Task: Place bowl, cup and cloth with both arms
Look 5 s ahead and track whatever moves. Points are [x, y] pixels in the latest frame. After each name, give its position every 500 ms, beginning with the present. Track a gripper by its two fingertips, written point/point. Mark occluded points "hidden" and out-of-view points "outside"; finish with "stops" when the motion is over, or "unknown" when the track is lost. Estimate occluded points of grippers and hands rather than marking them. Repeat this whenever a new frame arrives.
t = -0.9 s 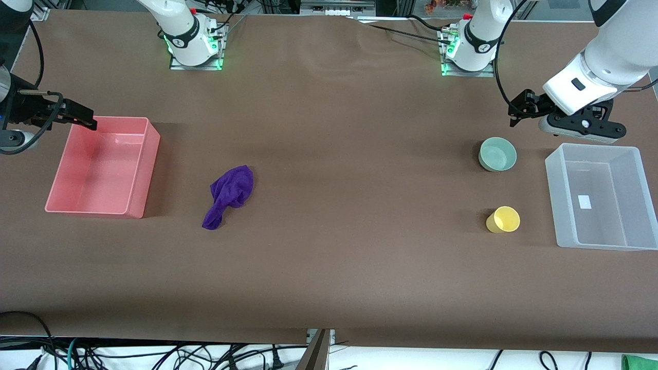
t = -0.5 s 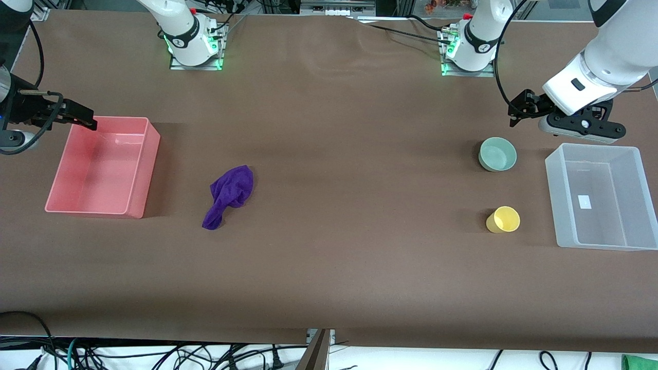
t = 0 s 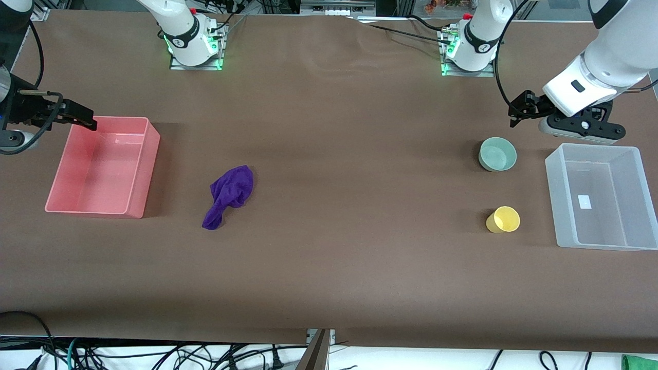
purple cloth: [229, 194] [229, 194] [229, 194] [229, 194] [229, 194] [202, 190] [142, 178] [85, 155] [95, 148] [114, 154] [116, 155]
green bowl: [498, 154] [498, 154] [498, 154] [498, 154] [498, 154] [502, 153] [514, 150] [586, 148] [596, 181] [588, 195] [589, 196]
robot's left gripper: [513, 123]/[553, 131] [528, 127]/[566, 132] [532, 139]/[565, 148] [509, 146]/[534, 161] [500, 157]/[519, 173] [505, 164]/[509, 169] [521, 166]/[521, 166] [603, 166]/[604, 166] [612, 196]/[612, 197] [600, 206]/[606, 214] [598, 196]/[623, 221]
robot's right gripper: [52, 126]/[93, 127] [61, 133]/[101, 133] [127, 171]/[160, 172] [196, 186]/[223, 190] [216, 187]/[239, 190] [218, 191]/[222, 191] [140, 174]/[142, 174] [71, 145]/[73, 145] [89, 142]/[91, 142] [77, 141]/[96, 141] [43, 145]/[80, 138]

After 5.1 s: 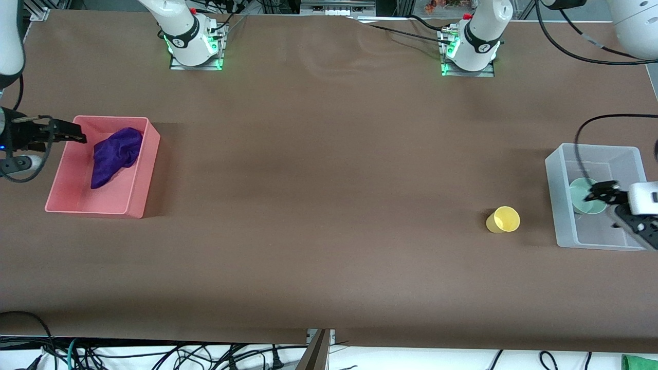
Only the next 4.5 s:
yellow cup: [503, 220] [503, 220] [503, 220] [518, 214] [547, 204] [575, 194] hidden hidden hidden [590, 197]
robot's left gripper: [588, 199]/[614, 223] [515, 212]/[538, 226] [507, 221]/[513, 224] [529, 219]/[530, 220] [613, 181]/[615, 181] [605, 183]/[609, 185] [590, 178]/[615, 197] [522, 161]/[559, 178] [506, 147]/[546, 161] [496, 138]/[536, 145]
robot's right gripper: [46, 147]/[83, 139] [67, 149]/[106, 146] [36, 141]/[83, 141] [45, 139]/[88, 141] stops

